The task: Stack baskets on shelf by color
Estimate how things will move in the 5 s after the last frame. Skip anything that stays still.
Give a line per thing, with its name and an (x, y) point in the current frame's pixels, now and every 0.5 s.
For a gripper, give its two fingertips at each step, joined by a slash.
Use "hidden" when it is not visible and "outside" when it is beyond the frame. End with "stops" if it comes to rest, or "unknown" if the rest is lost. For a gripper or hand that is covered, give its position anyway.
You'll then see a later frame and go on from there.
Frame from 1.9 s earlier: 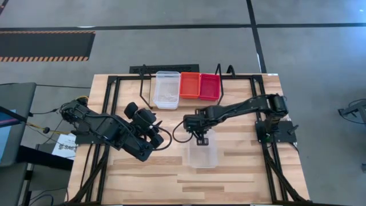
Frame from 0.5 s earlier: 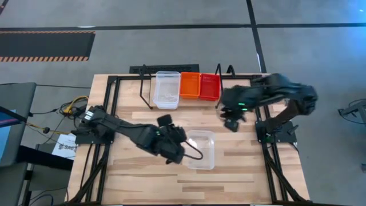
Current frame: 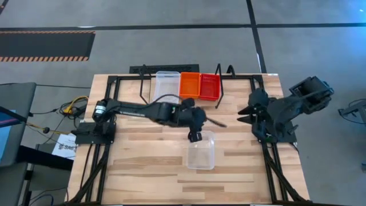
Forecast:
clear plastic basket: (201, 150) (201, 150) (201, 150) (200, 150) (192, 142) (178, 122) (170, 102) (163, 85) stops
robot's left gripper: (202, 117)/(204, 125) (199, 125)/(199, 131) (196, 129)/(196, 136) (196, 133)/(196, 134) (188, 126)/(188, 126) (162, 90)/(162, 90) (155, 72)/(155, 72) (156, 68)/(156, 68) (158, 61)/(158, 61) (160, 63)/(160, 63) (163, 69)/(163, 69)
robot's right gripper: (238, 120)/(239, 114) (238, 126)/(239, 120) (238, 127)/(239, 120) (238, 126)/(239, 120) (239, 126)/(239, 120) (238, 126)/(239, 119) (229, 130)/(230, 124) (216, 124)/(218, 118) (207, 111)/(210, 105) (207, 106)/(210, 101) (207, 106)/(210, 101)

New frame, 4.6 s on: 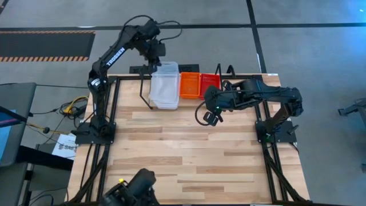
robot's left gripper: (161, 65)/(161, 65) (162, 68)/(162, 68) (161, 66)/(161, 66) (162, 70)/(162, 70) (160, 68)/(160, 69) (160, 63)/(160, 67) (156, 64)/(156, 64) (133, 59)/(133, 59) (131, 66)/(131, 66) (126, 77)/(126, 77) (119, 89)/(119, 89)
robot's right gripper: (207, 106)/(210, 101) (207, 106)/(210, 101) (207, 106)/(210, 101) (207, 106)/(210, 101) (207, 106)/(210, 101) (207, 106)/(210, 101) (211, 96)/(213, 92) (233, 77)/(233, 77) (231, 89)/(231, 89) (225, 88)/(225, 88) (223, 88)/(223, 88)

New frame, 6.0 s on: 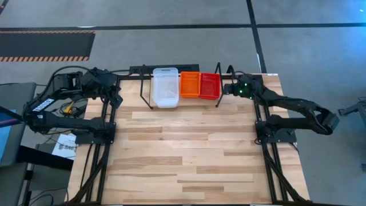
robot's right gripper: (223, 85)/(223, 85) (218, 72)/(218, 72) (194, 76)/(194, 76) (187, 91)/(187, 91) (183, 95)/(183, 95) (181, 98)/(181, 98) (194, 86)/(194, 86) (203, 92)/(203, 92) (207, 96)/(207, 96) (204, 97)/(204, 97) (198, 91)/(198, 91)

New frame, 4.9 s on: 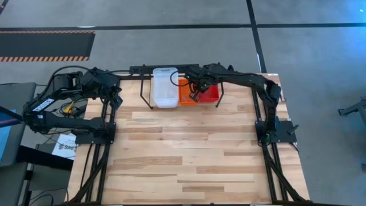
robot's left gripper: (122, 89)/(122, 89) (122, 89)/(122, 89) (122, 89)/(122, 89) (122, 89)/(122, 89) (122, 89)/(122, 89) (122, 89)/(122, 89) (127, 107)/(127, 107) (140, 121)/(140, 121) (143, 122)/(143, 122) stops
robot's right gripper: (199, 89)/(199, 89) (189, 111)/(189, 111) (185, 115)/(185, 115) (186, 110)/(186, 110) (186, 104)/(186, 104) (185, 107)/(185, 107) (189, 101)/(189, 101) (209, 91)/(209, 91) (226, 109)/(226, 109) (233, 126)/(234, 124) (243, 136)/(242, 134)

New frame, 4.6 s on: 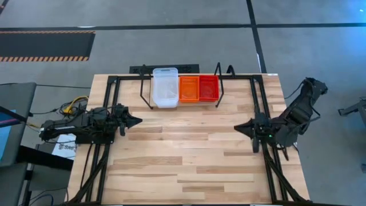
robot's right gripper: (234, 129)/(234, 127) (245, 136)/(244, 134) (257, 139)/(256, 137) (251, 144)/(250, 143) (236, 127)/(235, 125) (231, 122)/(231, 120) stops

